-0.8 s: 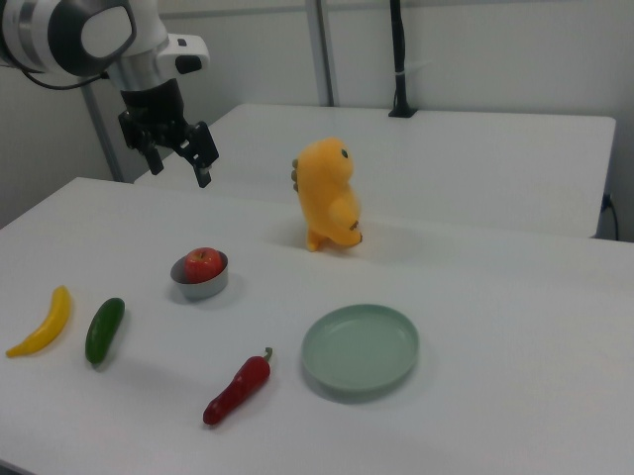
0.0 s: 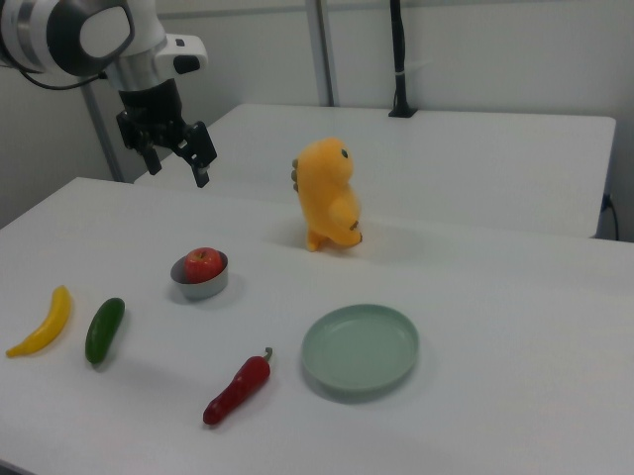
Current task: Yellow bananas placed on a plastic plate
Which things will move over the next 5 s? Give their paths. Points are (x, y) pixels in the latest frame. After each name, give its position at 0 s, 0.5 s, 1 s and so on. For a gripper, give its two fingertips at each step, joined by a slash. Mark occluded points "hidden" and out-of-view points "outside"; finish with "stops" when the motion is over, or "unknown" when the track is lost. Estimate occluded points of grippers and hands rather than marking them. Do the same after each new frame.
yellow banana: (49, 329) (49, 329) (49, 329) (49, 329) (49, 329) (49, 329) (51, 325) (55, 321) (74, 283) (105, 219) (162, 200)
gripper: (202, 185)/(158, 174) (158, 223)/(113, 213) (99, 261)/(50, 258) (68, 278)/(22, 276) (70, 298)/(28, 293) (68, 319)/(27, 318) (68, 331)/(37, 330) (64, 332)/(50, 332) (82, 294)/(68, 293) (108, 217)/(95, 213) (172, 192)/(156, 188)

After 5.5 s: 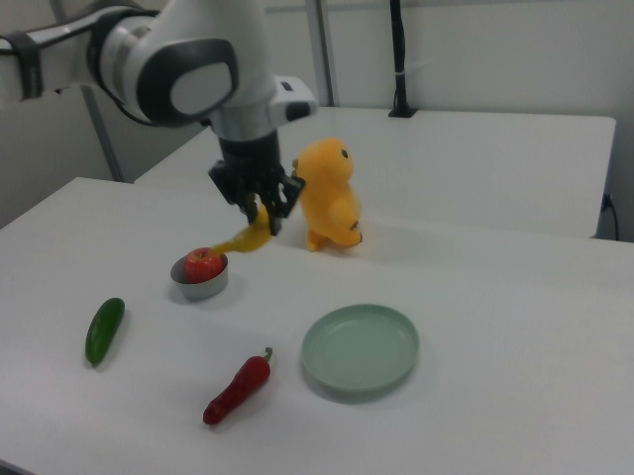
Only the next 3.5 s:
yellow banana: (255, 230) (327, 284) (345, 313) (360, 341) (365, 349) stops
gripper: (277, 233)/(258, 228) (345, 285)/(327, 281) (375, 334)/(359, 331) (380, 353)/(355, 347) (393, 326)/(345, 314) (352, 251)/(306, 229) (233, 184)/(193, 160) (161, 180)/(123, 165)

